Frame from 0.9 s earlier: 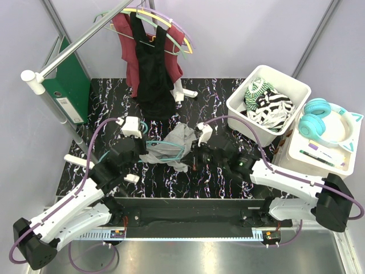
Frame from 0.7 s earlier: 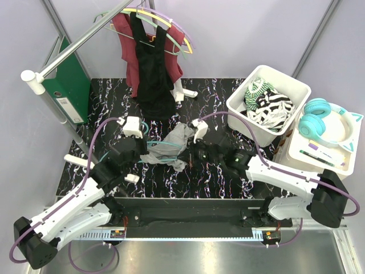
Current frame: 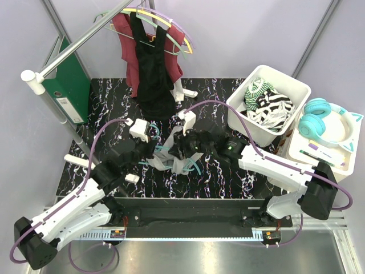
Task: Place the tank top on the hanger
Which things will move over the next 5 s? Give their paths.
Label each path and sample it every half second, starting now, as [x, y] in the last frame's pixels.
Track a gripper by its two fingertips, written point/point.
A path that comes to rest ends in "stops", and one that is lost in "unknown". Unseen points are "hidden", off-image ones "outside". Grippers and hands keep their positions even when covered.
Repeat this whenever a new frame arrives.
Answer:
grey tank top: [174, 152] [173, 152] [173, 151] [175, 150] [173, 144] [163, 131] [127, 128] [93, 130] stops
teal hanger: [154, 155] [154, 154] [152, 154] [156, 149] [156, 130] [128, 99] [92, 95] [61, 98] [57, 101] [63, 102] [70, 103]
robot's left gripper: [156, 139]/[157, 139] [155, 136]/[156, 136] [155, 136]/[156, 136] [154, 135]/[160, 137] [143, 129]/[162, 135] [136, 146]/[154, 154] [145, 156]/[159, 168] [148, 156]/[161, 169] [148, 156]/[161, 169] [147, 156]/[161, 169] [143, 153]/[158, 164]
robot's right gripper: [169, 152]/[176, 147] [179, 151]/[194, 138] [186, 166]/[196, 154] [189, 164]/[189, 164] [191, 150]/[191, 150] [169, 121]/[169, 121] [137, 112]/[137, 111] [114, 114]/[114, 114] [108, 115]/[108, 115] [104, 125]/[114, 108] [110, 125]/[124, 104]

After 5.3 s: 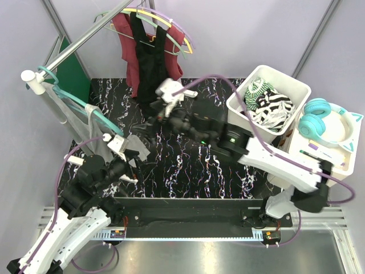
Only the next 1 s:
robot's right gripper: [133, 126]/[149, 105] [202, 129]/[221, 124] [223, 147]/[242, 145]

